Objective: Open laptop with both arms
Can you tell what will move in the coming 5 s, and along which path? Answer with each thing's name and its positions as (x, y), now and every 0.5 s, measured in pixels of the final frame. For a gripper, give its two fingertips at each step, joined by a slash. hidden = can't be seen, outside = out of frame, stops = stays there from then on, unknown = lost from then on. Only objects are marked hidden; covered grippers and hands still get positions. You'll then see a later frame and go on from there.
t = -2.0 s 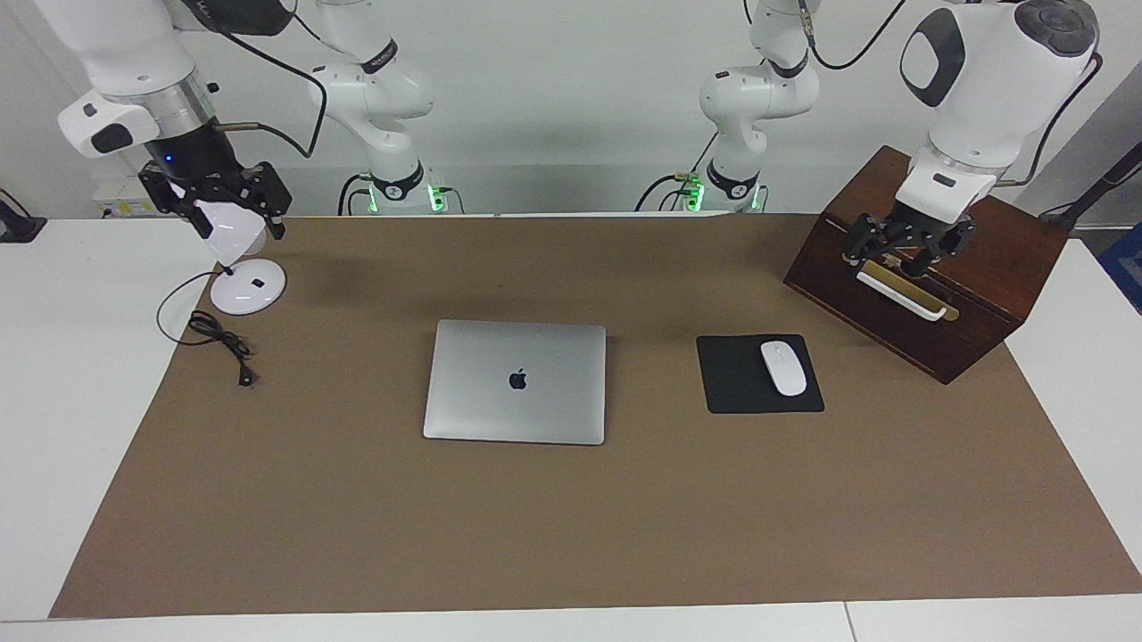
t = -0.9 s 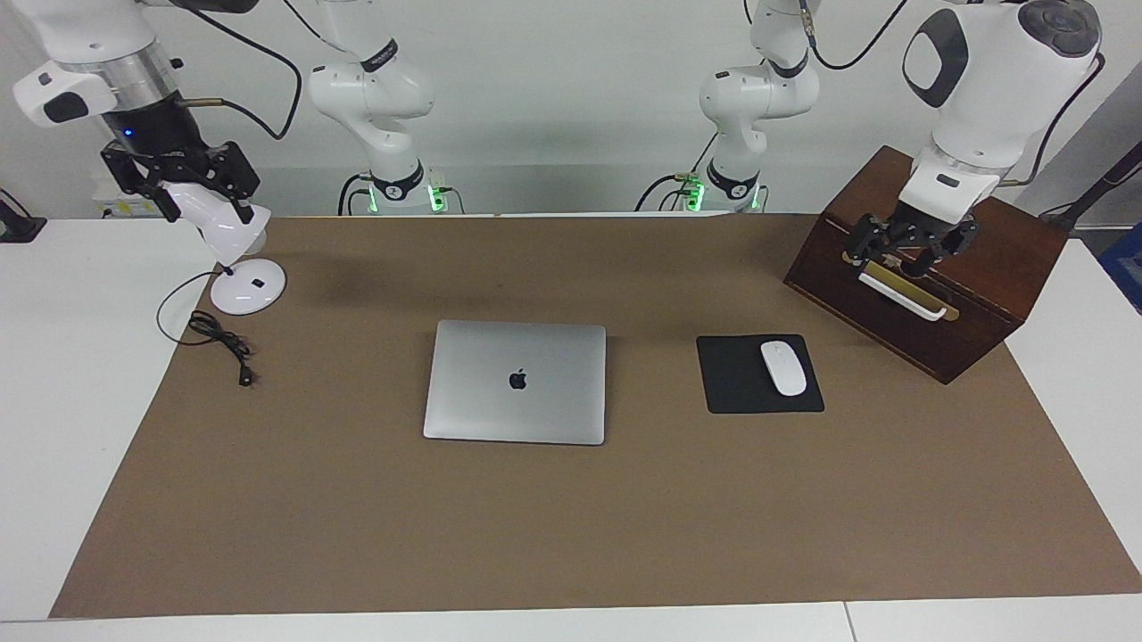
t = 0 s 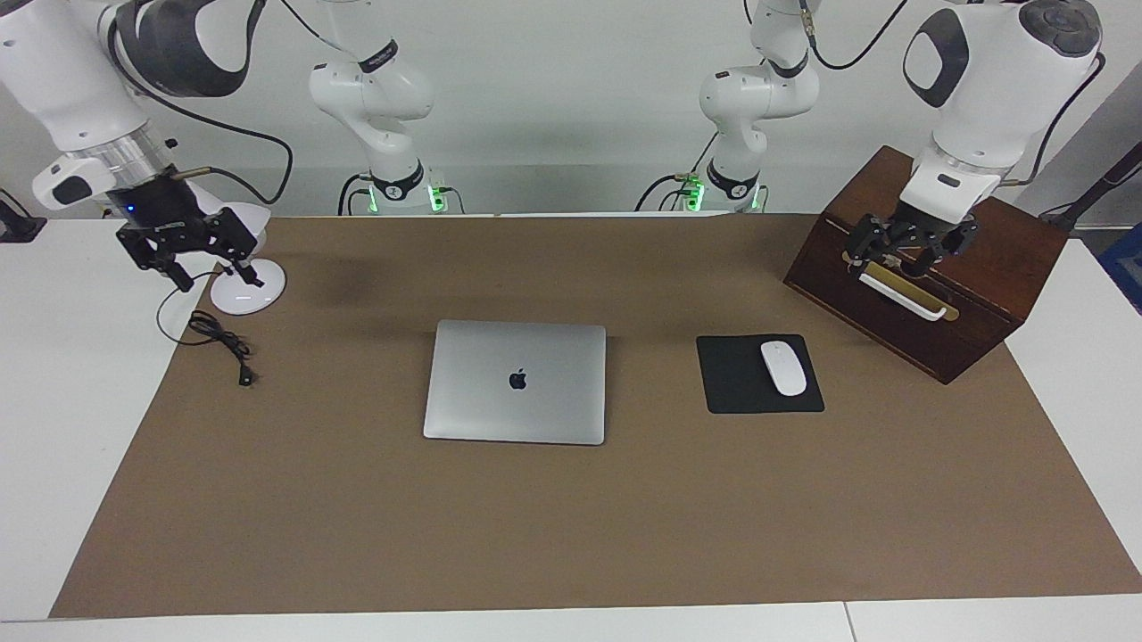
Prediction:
robot's left gripper: (858, 273)/(916, 269) (874, 278)/(893, 277) (853, 293)/(853, 293) (770, 311)/(771, 311) (724, 299)/(724, 299) (695, 294)/(695, 294) (655, 306)/(656, 306) (626, 309)/(626, 309) (620, 317)/(621, 317) (606, 332)/(607, 333) (600, 343)/(600, 344)
robot's right gripper: (189, 287)/(249, 280) (317, 295)/(352, 308) (422, 271)/(443, 289) (468, 268)/(490, 284) (496, 279)/(520, 296) (501, 301)/(523, 320) (500, 308)/(523, 326) (499, 320)/(521, 337) stops

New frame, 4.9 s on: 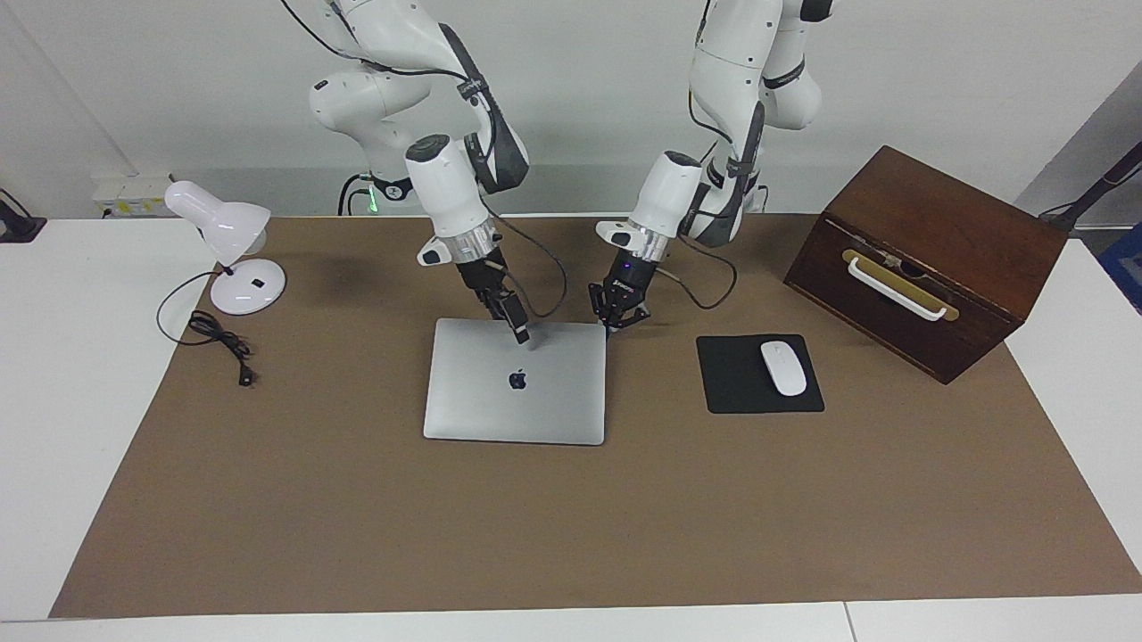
robot's right gripper: (500, 322)/(522, 339) (501, 323)/(522, 340) (507, 334)/(527, 349) (520, 350)/(540, 363) (519, 361)/(539, 373) (508, 378)/(526, 389) (502, 388)/(518, 399) (496, 394)/(511, 405) (518, 383)/(533, 396) (480, 372)/(504, 388) (378, 355)/(426, 364)

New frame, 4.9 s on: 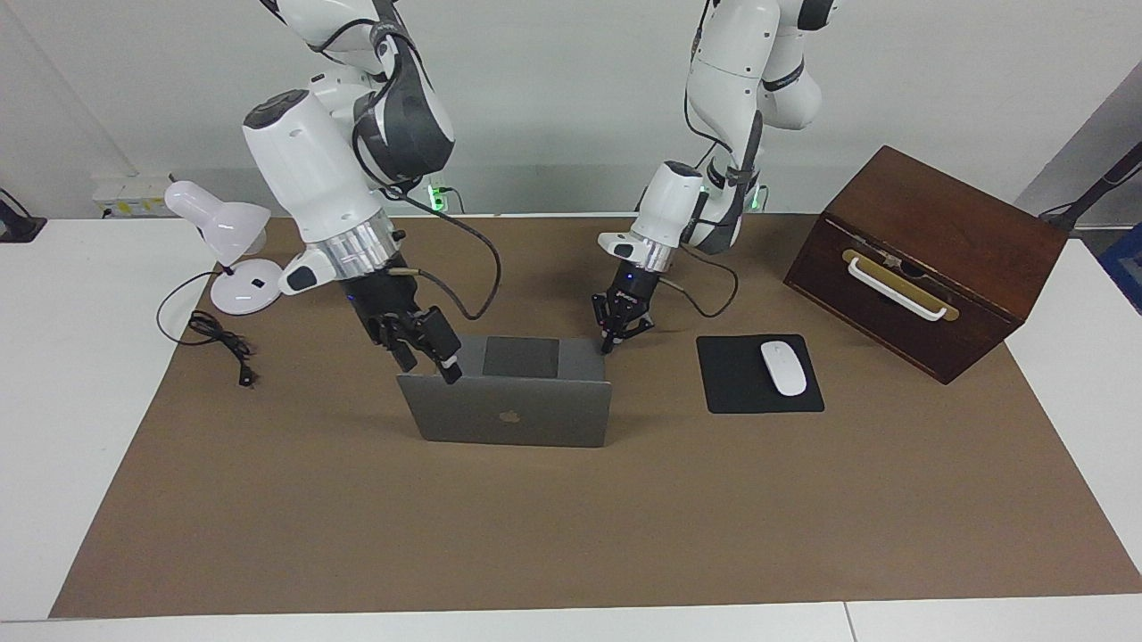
robot's left gripper: (606, 353)/(606, 353) (620, 351)/(621, 351) (650, 331)/(650, 332) (709, 309)/(709, 309) (792, 282)/(792, 282) (843, 259)/(844, 260) (873, 233)/(874, 234) (858, 231)/(893, 231) (855, 228)/(914, 225) stops
robot's right gripper: (408, 367)/(451, 378) (324, 292)/(379, 304) (306, 252)/(360, 265) (275, 250)/(328, 260) (274, 246)/(327, 255) (255, 241)/(310, 250) (246, 241)/(301, 249) stops

